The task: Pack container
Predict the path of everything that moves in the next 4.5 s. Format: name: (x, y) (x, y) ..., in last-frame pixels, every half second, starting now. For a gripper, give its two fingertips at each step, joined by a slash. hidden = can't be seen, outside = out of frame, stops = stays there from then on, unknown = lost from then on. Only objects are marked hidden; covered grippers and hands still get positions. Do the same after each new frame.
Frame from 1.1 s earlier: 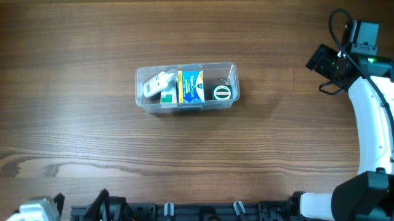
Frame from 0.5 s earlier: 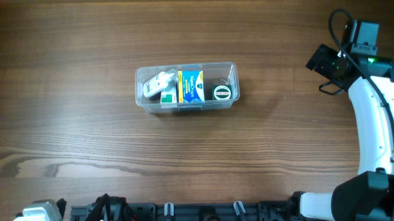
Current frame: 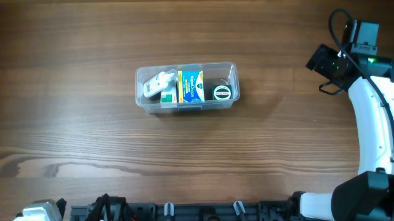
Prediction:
robot's left gripper: (68, 195)/(110, 191) (96, 114)/(135, 122) (104, 110)/(140, 119) (115, 114)/(147, 121) stops
robot's right gripper: (316, 61)/(345, 78) (316, 61)/(345, 78) (316, 61)/(345, 78) (316, 61)/(345, 78) (316, 61)/(345, 78) (329, 53)/(361, 73) (335, 77)/(372, 93) (288, 110)/(321, 109) (280, 113)/(311, 111) (280, 113)/(311, 111)

